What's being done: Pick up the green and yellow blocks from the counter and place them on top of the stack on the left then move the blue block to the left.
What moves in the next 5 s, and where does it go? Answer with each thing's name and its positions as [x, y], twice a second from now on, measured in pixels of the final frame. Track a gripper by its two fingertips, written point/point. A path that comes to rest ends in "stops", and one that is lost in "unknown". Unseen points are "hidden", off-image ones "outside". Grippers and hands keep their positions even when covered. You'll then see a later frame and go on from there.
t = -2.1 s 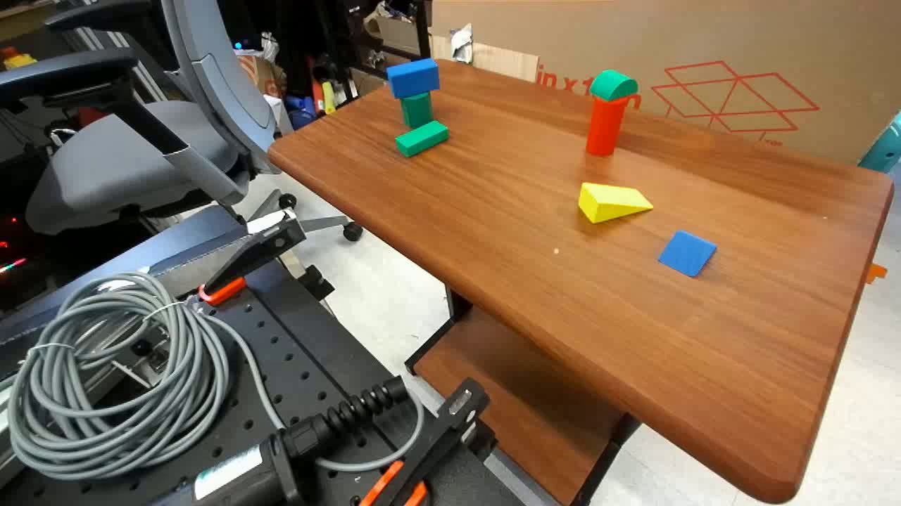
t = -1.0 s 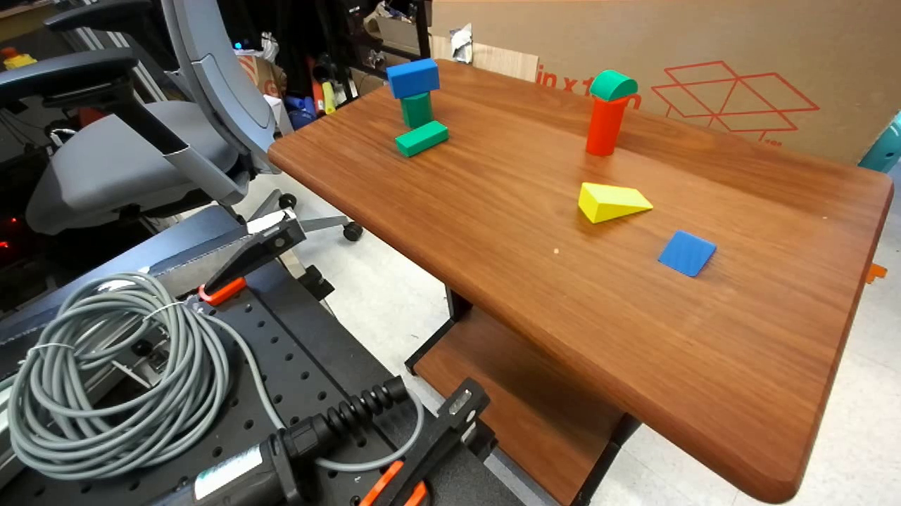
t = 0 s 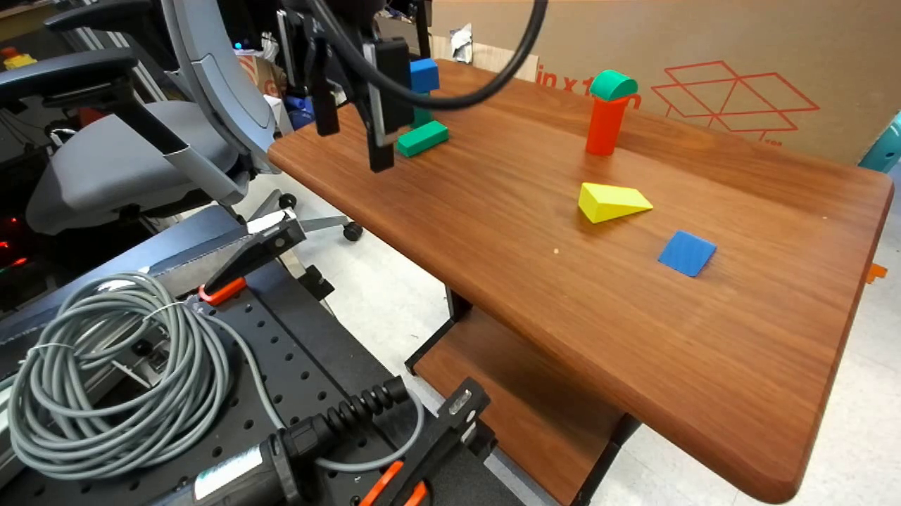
flat green rectangular block: [422, 138] [422, 138] [422, 138] [423, 139] [428, 142] [416, 135] [381, 92] [375, 40] [389, 28] [404, 22] [415, 41]
gripper: [379, 165]/[329, 134] [418, 183]/[369, 154] [436, 155]/[386, 130] [450, 166]/[402, 146] [442, 159]/[420, 150] [431, 158]/[409, 149] [393, 111]/[369, 99] [392, 52]/[368, 41] [396, 26]/[376, 15] [417, 44]/[399, 32] [420, 63]/[404, 52]

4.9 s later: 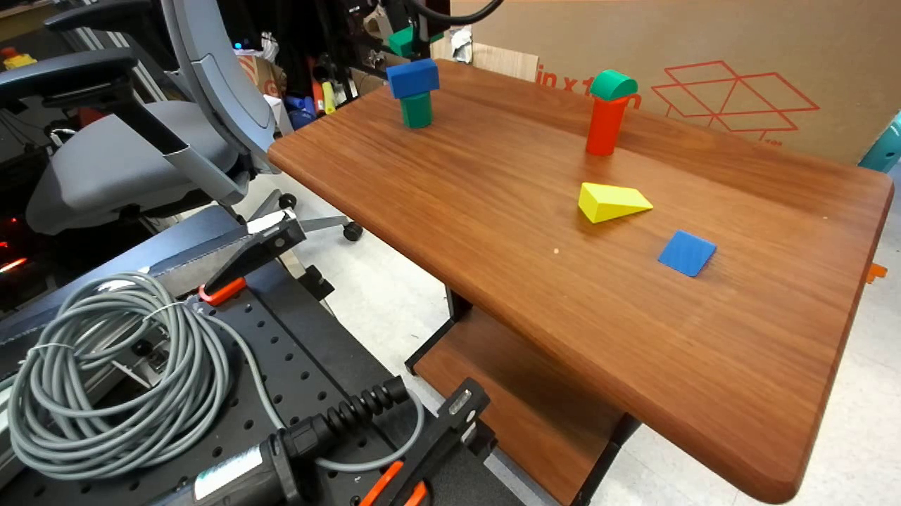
flat green rectangular block: [415, 38] [413, 48] [414, 52] stops
gripper: [423, 58]/[406, 47] [419, 68]/[403, 57] [425, 70]/[398, 52] [425, 56]/[388, 33] [465, 35]/[420, 4] [567, 63]/[503, 16] [587, 131]/[522, 78] [617, 185]/[555, 127] [624, 224]/[565, 162] [630, 235]/[582, 183] [622, 214]/[602, 194]

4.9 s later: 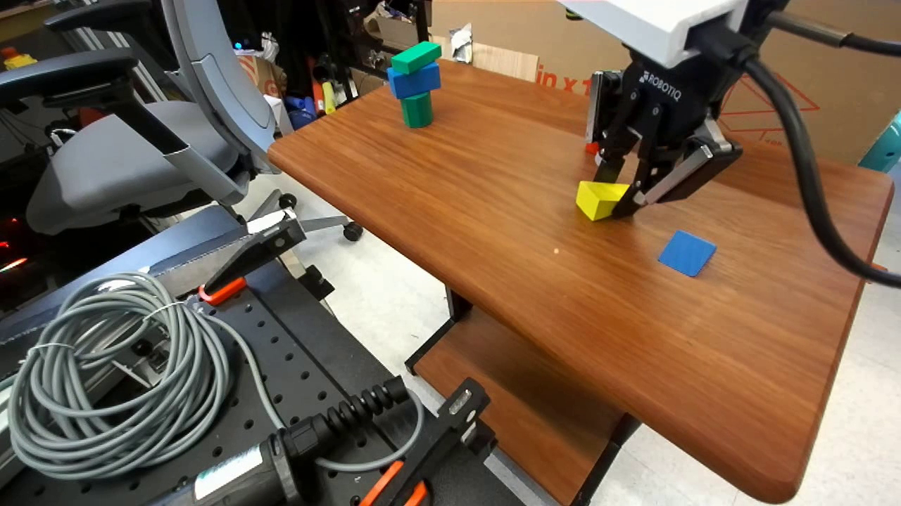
yellow wedge block: [608, 200] [607, 169] [534, 97] [460, 43] [407, 36] [410, 42] stops
gripper: [621, 219]/[599, 196] [623, 187]/[601, 168] [575, 93]/[550, 77] [468, 50]/[447, 40] [424, 41]/[405, 34] [427, 46]/[409, 40] [429, 46]/[398, 36] outside outside [617, 27]/outside [691, 163]/[608, 95]

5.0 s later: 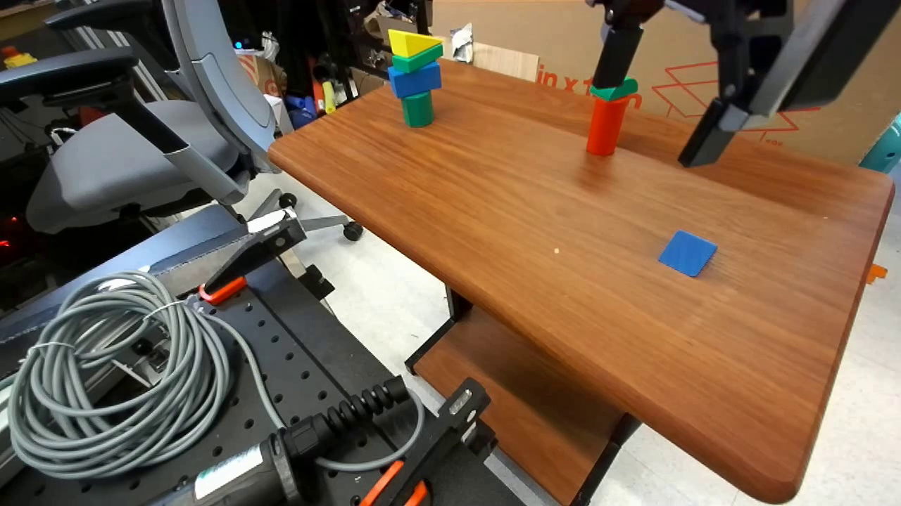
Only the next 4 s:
blue triangular block: [687, 253] [687, 253] [687, 253] [687, 252] [675, 247] [617, 218] [530, 174] [484, 172] [450, 170]
gripper: [691, 163]/[608, 95] [788, 246]/[669, 173] [771, 294]/[656, 237] [737, 268]/[666, 237] [709, 252]/[670, 234] [646, 223]/[613, 205] [559, 177]/[532, 162] [492, 172]/[470, 160] [475, 172]/[454, 162]

